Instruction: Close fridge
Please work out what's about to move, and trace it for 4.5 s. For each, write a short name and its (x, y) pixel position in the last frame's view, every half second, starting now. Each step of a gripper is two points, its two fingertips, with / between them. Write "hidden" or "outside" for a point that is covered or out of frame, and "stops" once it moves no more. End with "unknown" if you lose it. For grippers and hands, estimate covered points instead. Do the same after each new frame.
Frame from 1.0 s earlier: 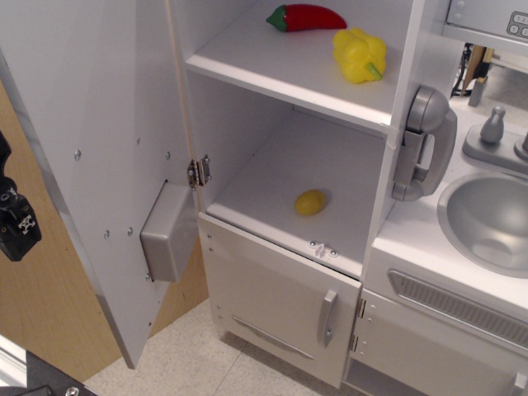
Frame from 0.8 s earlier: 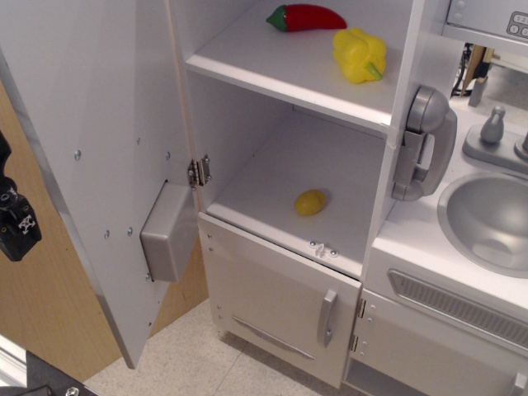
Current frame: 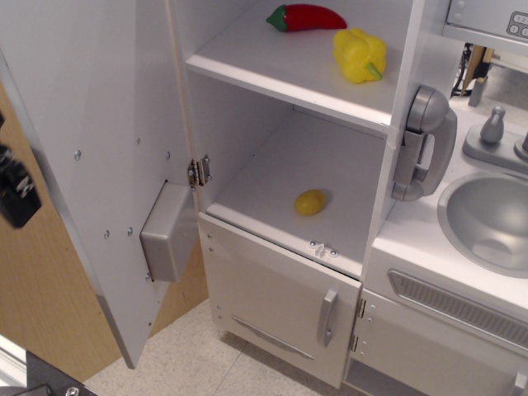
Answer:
white fridge door: (109, 132) (137, 137) (180, 144) (215, 143) (265, 136) (276, 131) (278, 130) (284, 126) (289, 123) (289, 123)
black robot gripper: (0, 206)/(17, 227) (23, 188)/(62, 208) (62, 187)/(120, 206) (109, 157)/(172, 170) (157, 130)/(222, 136) (194, 116)/(258, 121) (229, 101)/(290, 104) (238, 87)/(300, 88) (245, 79)/(306, 79) (237, 107)/(298, 111)

